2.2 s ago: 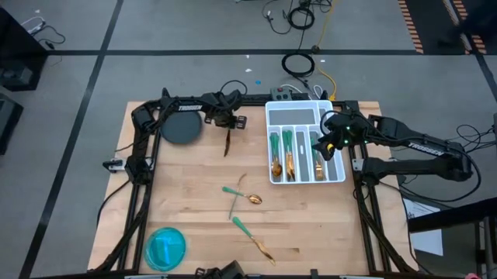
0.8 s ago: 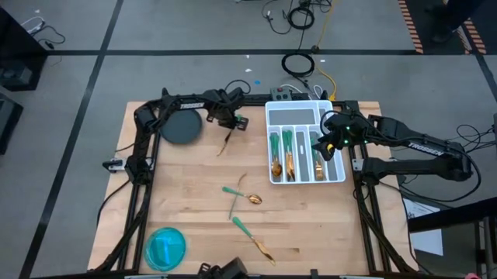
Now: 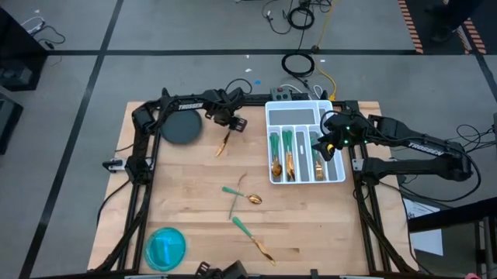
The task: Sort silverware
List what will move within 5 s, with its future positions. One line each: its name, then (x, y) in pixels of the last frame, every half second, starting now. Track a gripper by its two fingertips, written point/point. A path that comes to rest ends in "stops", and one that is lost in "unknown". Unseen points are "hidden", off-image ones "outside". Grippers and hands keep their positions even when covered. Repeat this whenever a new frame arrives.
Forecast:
robot's left gripper: (227, 125)/(234, 127) (228, 129)/(234, 132) (227, 136)/(230, 137) (229, 136)/(229, 136) (233, 130)/(233, 130) (240, 116)/(245, 118) (234, 119)/(241, 122) (233, 131)/(238, 134) (234, 137)/(234, 137) (234, 135)/(234, 135) (236, 125)/(236, 125)

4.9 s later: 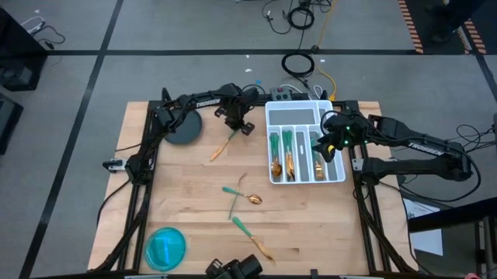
robot's left gripper: (235, 130)/(235, 130) (224, 111)/(224, 111) (216, 118)/(221, 123) (222, 129)/(229, 133) (223, 129)/(229, 132) (224, 132)/(230, 136) (228, 135)/(233, 140) stops

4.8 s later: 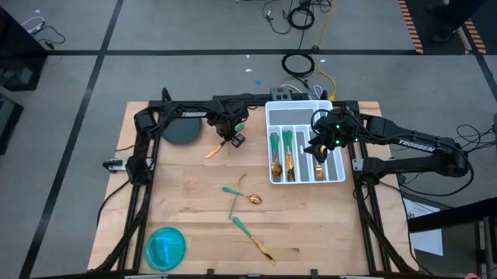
robot's left gripper: (228, 139)/(229, 140) (229, 139)/(229, 139) (229, 139)/(229, 139) (231, 139)/(231, 139) (225, 131)/(225, 131) (218, 122)/(218, 122) (204, 109)/(204, 109) (200, 106)/(200, 106) (197, 105)/(197, 105) (212, 106)/(212, 106) (233, 115)/(233, 115)
robot's right gripper: (303, 150)/(308, 143) (303, 150)/(308, 143) (298, 147)/(301, 142) (292, 143)/(292, 143) (283, 136)/(283, 136) (260, 127)/(260, 127) (254, 123)/(254, 123) (248, 125)/(248, 125) (248, 124)/(248, 124) (263, 111)/(263, 111) (282, 96)/(282, 96)

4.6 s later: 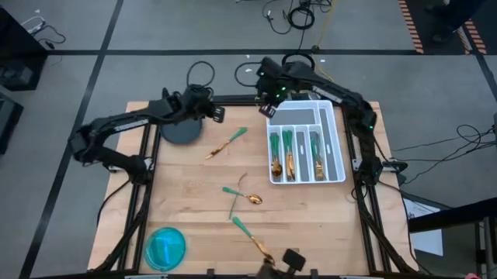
gold knife with green handle: (227, 143) (227, 143) (227, 143) (227, 144) (225, 144) (229, 144) (241, 143) stops
robot's left gripper: (217, 106)/(217, 106) (234, 116)/(234, 116) (236, 124)/(236, 124) (237, 131)/(237, 131) (241, 143)/(241, 143) (240, 143)/(240, 143) (234, 124)/(234, 124) (242, 136)/(242, 136) (243, 140)/(243, 140) (239, 147)/(239, 147) (240, 145)/(240, 145)
robot's right gripper: (267, 104)/(267, 104) (285, 96)/(285, 96) (297, 91)/(297, 91) (298, 94)/(298, 94) (300, 97)/(300, 97) (298, 103)/(298, 103) stops

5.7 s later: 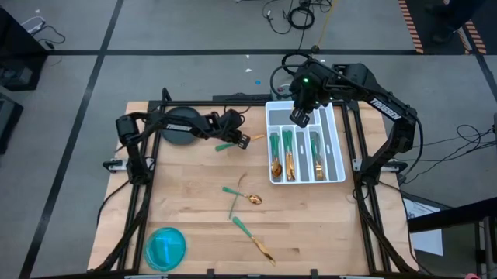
gold knife with green handle: (240, 143) (240, 143) (232, 155) (223, 167) (217, 176) stops
robot's left gripper: (242, 136)/(242, 136) (243, 142)/(243, 142) (236, 154)/(236, 154) (226, 166)/(226, 166) (217, 174)/(217, 174) (219, 168)/(220, 168) (189, 167)/(190, 167) (182, 182)/(184, 182) (197, 178)/(199, 180) (203, 170)/(210, 180) (206, 170)/(212, 181)
robot's right gripper: (296, 104)/(296, 104) (296, 104)/(296, 104) (296, 105)/(296, 105) (298, 106)/(298, 106) (296, 111)/(296, 111) (291, 113)/(291, 113) (279, 128)/(279, 128) (263, 133)/(263, 133) (255, 142)/(255, 142) stops

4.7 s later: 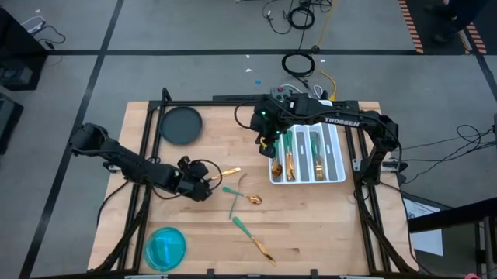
gold knife with green handle: (214, 178) (214, 178) (214, 178) (214, 178) (214, 177) (214, 177) (214, 181) (217, 176) (227, 170) (237, 160) (245, 151)
robot's left gripper: (204, 169)/(211, 179) (208, 171)/(214, 182) (207, 171)/(213, 181) (212, 173)/(217, 183) (212, 177)/(215, 181) (213, 179)/(214, 180) (215, 181)/(216, 182) (219, 176)/(220, 177) (230, 170)/(230, 172) (243, 160)/(243, 161) (248, 146)/(248, 148)
robot's right gripper: (256, 142)/(256, 142) (256, 141)/(256, 141) (255, 139)/(255, 139) (253, 137)/(253, 137) (253, 137)/(253, 137) (253, 137)/(253, 137) (253, 137)/(253, 137) (253, 136)/(253, 136) (265, 123)/(265, 123) (284, 112)/(284, 112) (297, 109)/(297, 109)

